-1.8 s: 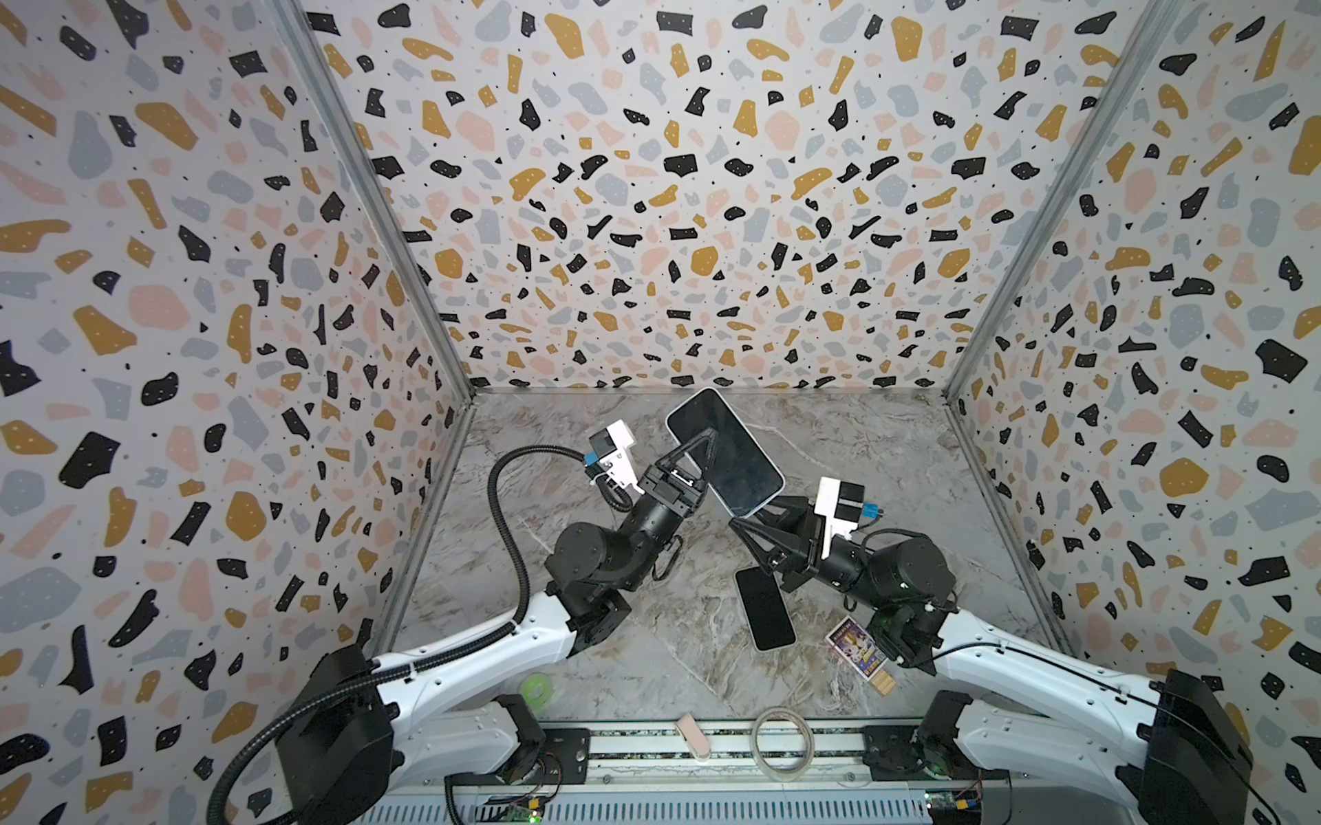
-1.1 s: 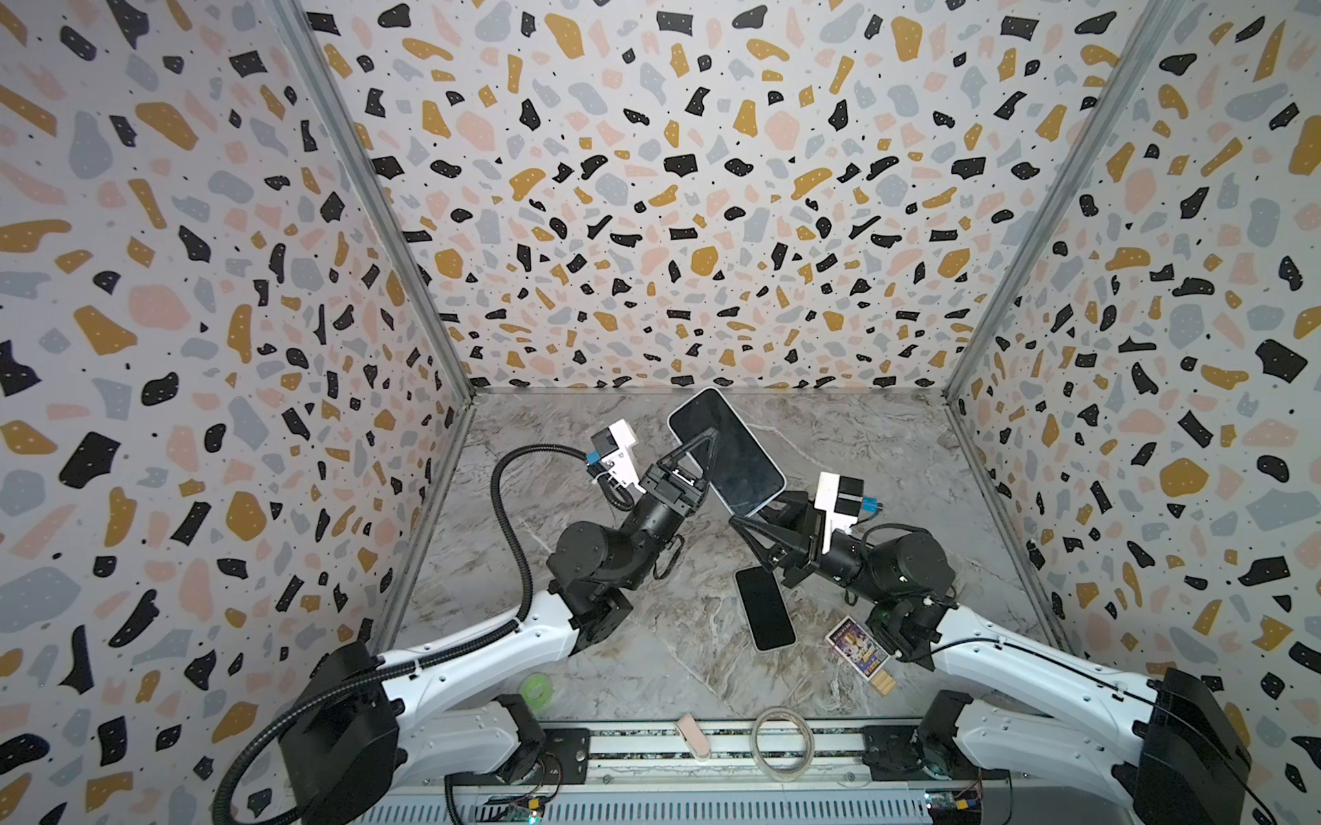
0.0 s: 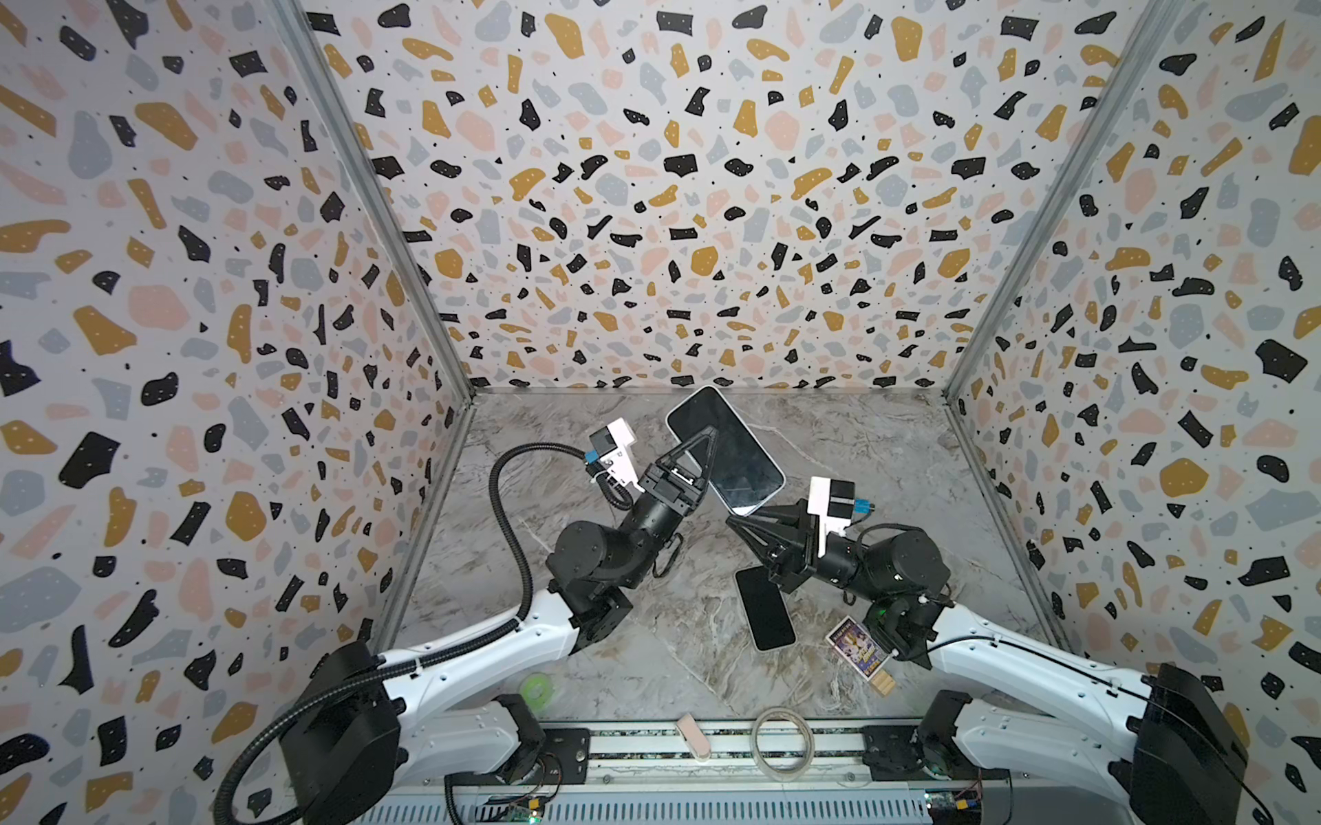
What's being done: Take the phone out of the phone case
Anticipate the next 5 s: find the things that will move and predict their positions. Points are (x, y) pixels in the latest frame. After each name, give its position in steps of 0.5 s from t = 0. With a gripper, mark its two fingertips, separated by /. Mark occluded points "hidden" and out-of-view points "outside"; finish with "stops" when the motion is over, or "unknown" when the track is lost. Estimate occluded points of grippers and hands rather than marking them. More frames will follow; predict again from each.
black phone with glossy screen: (727, 450) (727, 450) (727, 450) (727, 451) (729, 452) (729, 456) (739, 462) stops
light blue phone case: (727, 450) (727, 450) (727, 450) (727, 451) (729, 452) (729, 456) (739, 464) stops
robot's left gripper: (716, 431)/(716, 430) (719, 433)/(719, 432) (717, 435)/(717, 434) (716, 436)/(716, 435) (720, 440)/(720, 438) (719, 444)/(719, 443) (728, 447)/(729, 447) (739, 451)/(740, 451) stops
robot's right gripper: (730, 515)/(732, 508) (737, 511)/(738, 504) (740, 505)/(740, 500) (742, 503)/(743, 499) (746, 504)/(746, 500) (753, 511)/(757, 493) (788, 518)/(796, 491) (807, 505)/(810, 482) (811, 502)/(808, 485) (808, 496)/(805, 486) (809, 491)/(808, 489)

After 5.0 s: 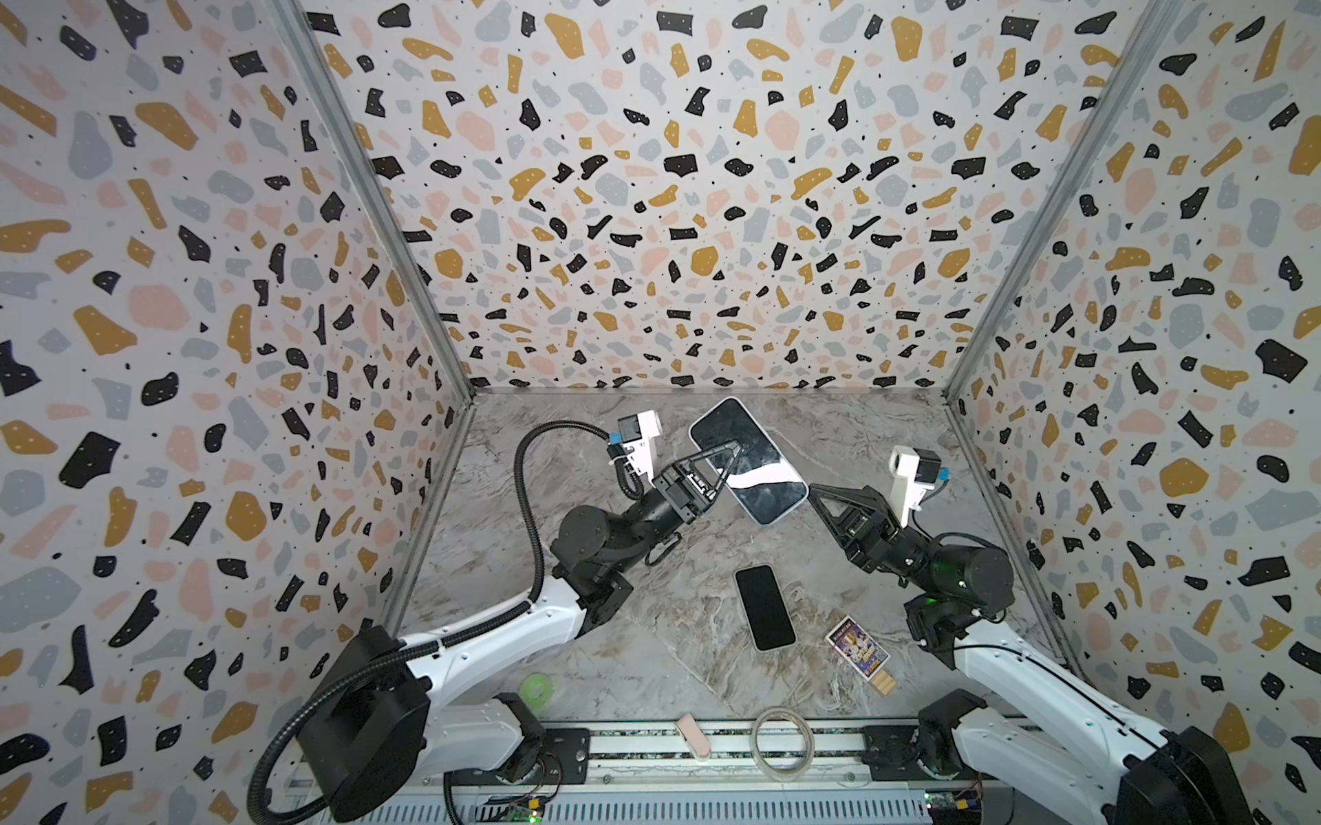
black phone with glossy screen: (747, 462) (751, 466) (753, 466) (755, 466) (757, 466) (764, 461) (774, 443) (781, 431) (780, 427) (773, 425) (764, 441)
light blue phone case: (747, 464) (751, 466) (753, 466) (755, 466) (757, 466) (764, 461) (774, 445) (781, 433) (780, 427) (773, 426) (764, 442)
robot's left gripper: (740, 446)/(740, 446) (741, 447)/(741, 447) (744, 448)/(744, 448) (746, 450)/(746, 450) (748, 449)/(747, 449) (754, 445)/(753, 444) (770, 426)/(768, 425) (779, 414)/(776, 414) (781, 409)/(778, 408) (777, 403)/(774, 402) (764, 415)/(765, 414)

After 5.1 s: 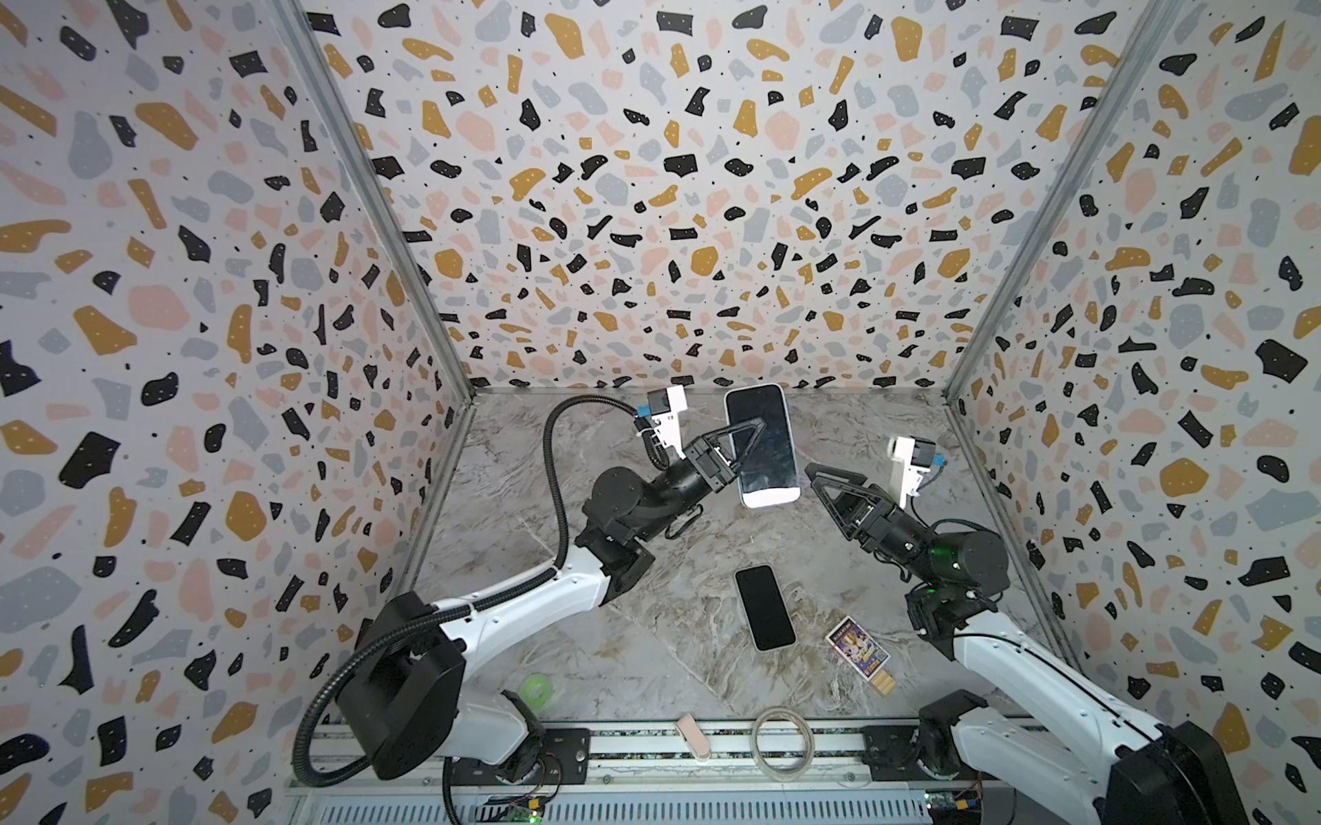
black phone with glossy screen: (762, 445) (757, 448) (757, 448) (756, 449) (757, 452) (762, 462) (764, 468) (762, 477) stops
light blue phone case: (762, 445) (757, 450) (757, 450) (756, 451) (757, 454) (762, 464) (764, 469) (762, 479) stops
robot's left gripper: (761, 421)/(762, 420) (757, 426)/(758, 424) (757, 428)/(757, 426) (757, 431)/(757, 430) (757, 430)/(756, 429) (764, 442)/(764, 441) (768, 449)/(768, 447) (762, 461)/(763, 459) (759, 471)/(760, 465) (756, 472)/(757, 460) (738, 472)/(743, 456)
robot's right gripper: (815, 479)/(808, 467) (821, 493)/(815, 483) (796, 506)/(790, 501) (793, 503)/(788, 498) (790, 501)/(787, 497) (786, 499)/(783, 496) (786, 502)/(784, 502) stops

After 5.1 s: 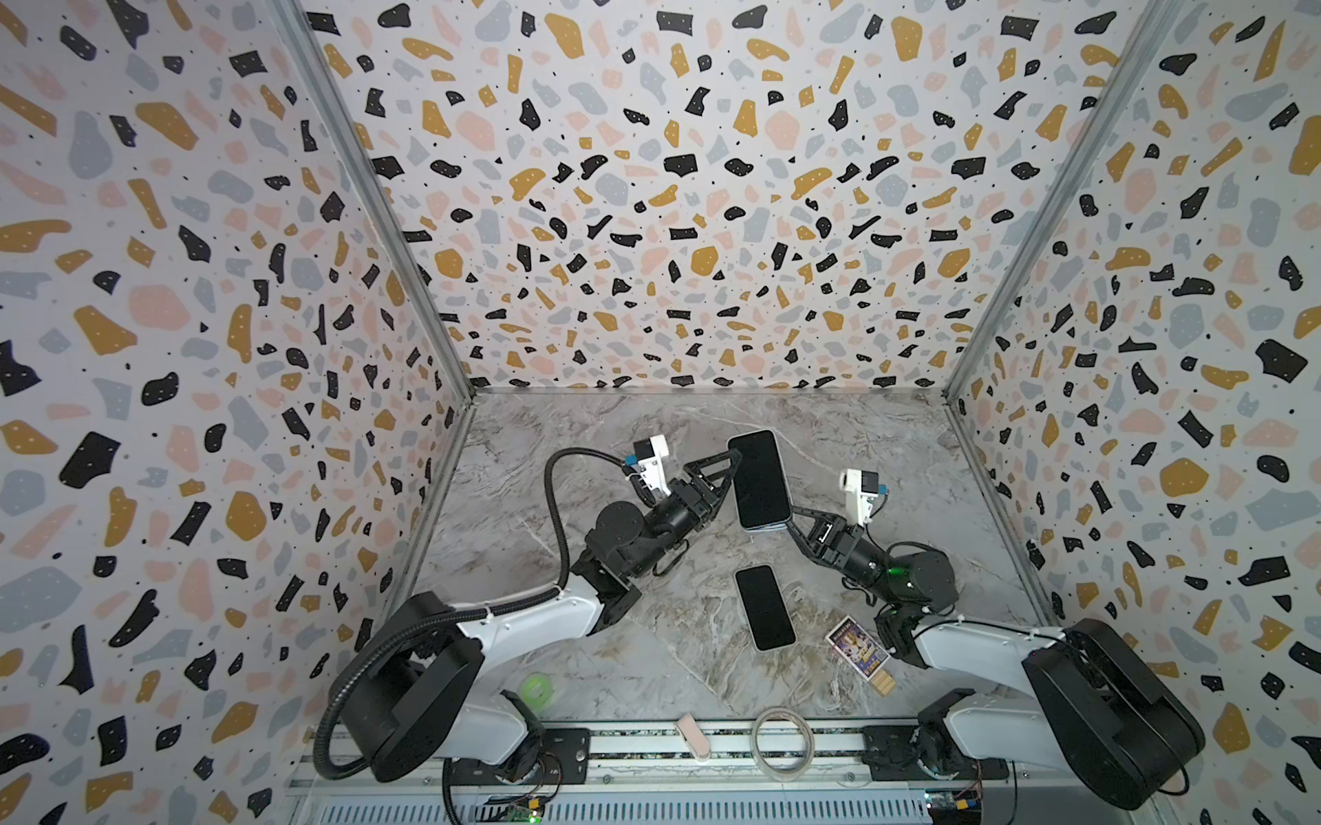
robot's left gripper: (731, 471)/(738, 454) (676, 461)/(706, 448) (702, 465)/(761, 496) (737, 517)/(772, 558) (748, 523)/(773, 560) (751, 507)/(775, 543) (755, 493)/(776, 528) (755, 487)/(774, 520) (761, 492)/(773, 517) (766, 502)/(769, 509) (759, 506)/(762, 509)

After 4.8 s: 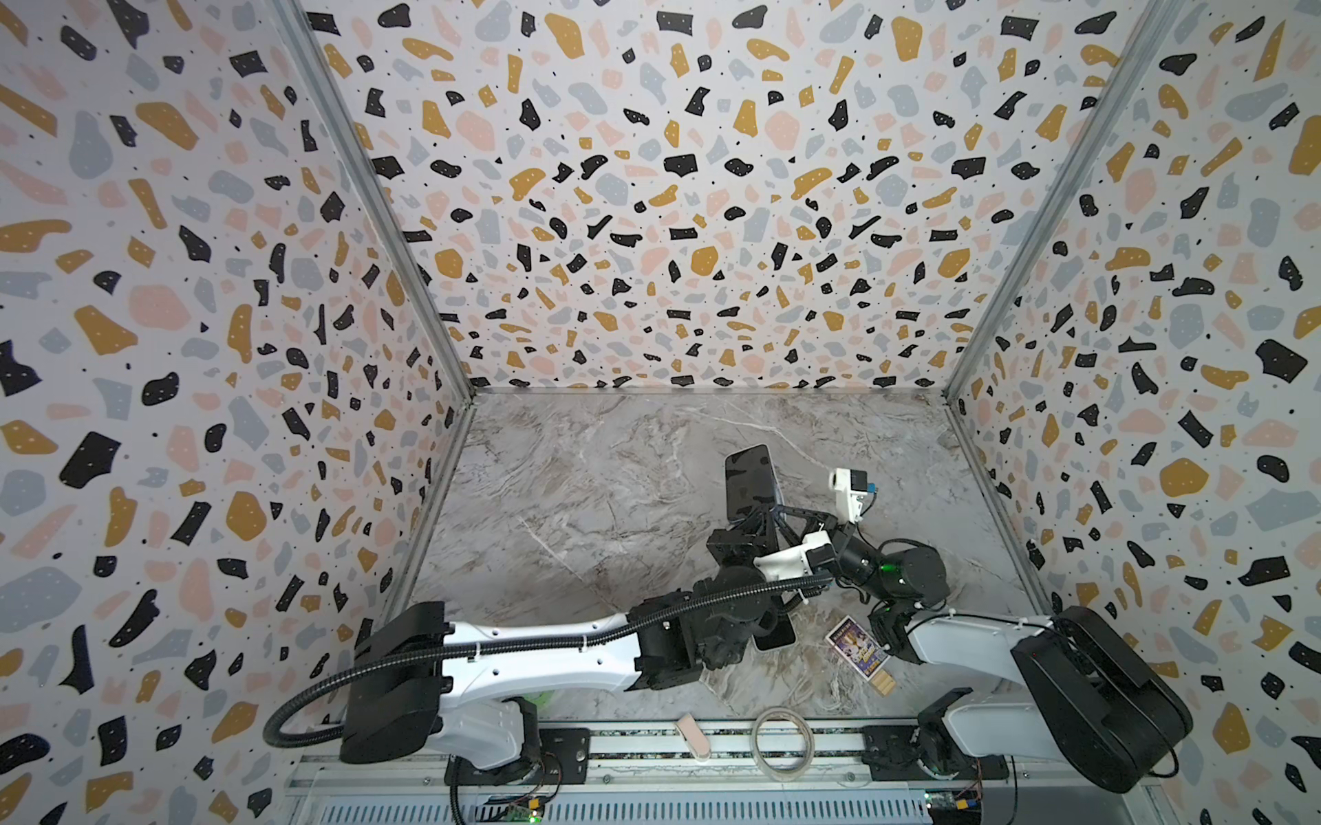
black phone with glossy screen: (749, 491) (747, 490) (746, 495) (730, 500) (704, 515) (691, 533) (686, 549) (685, 566) (689, 578) (693, 583) (697, 589)
light blue phone case: (753, 487) (753, 483) (752, 475) (751, 472) (736, 476) (720, 482) (708, 489) stops
robot's left gripper: (762, 504)/(764, 508) (755, 505)/(758, 509) (757, 514)/(760, 518) (743, 515)/(746, 519) (717, 527)/(720, 530) (696, 556)/(699, 559) (690, 567)/(693, 570) (693, 576)/(696, 579) (701, 590)/(704, 593) (705, 597)/(708, 601) (709, 598)/(711, 601)
robot's right gripper: (772, 508)/(771, 508) (771, 509)/(769, 509) (770, 503)/(770, 504) (770, 496)/(770, 498) (749, 498)/(750, 500) (724, 494)/(725, 497) (709, 502)/(712, 510) (712, 480)/(724, 512) (742, 477)/(755, 508) (775, 469)/(786, 497) (785, 484)/(797, 513)

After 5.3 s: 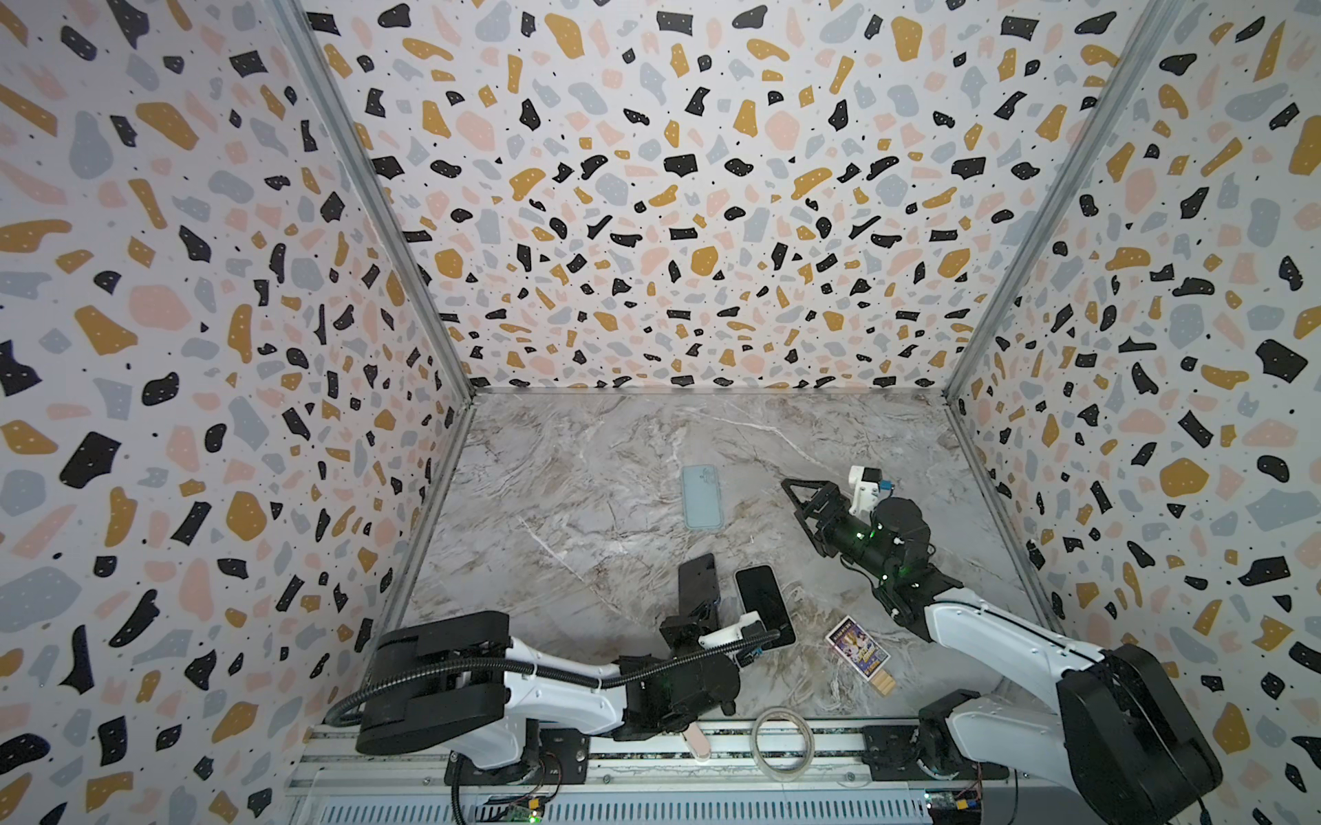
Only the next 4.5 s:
robot's left gripper: (709, 599)/(711, 603) (711, 603)/(713, 606) (709, 606)/(716, 619) (706, 601)/(718, 623) (673, 532)/(718, 552) (706, 569)/(746, 572) (731, 606)/(767, 594) stops
robot's right gripper: (784, 483)/(795, 511) (782, 485)/(792, 513) (782, 485)/(791, 513) (787, 489)/(795, 517) (797, 501)/(811, 523) (784, 561)/(805, 572) (779, 589)/(803, 595) (775, 604)/(795, 609) (773, 619)/(794, 623) (765, 619)/(781, 623)

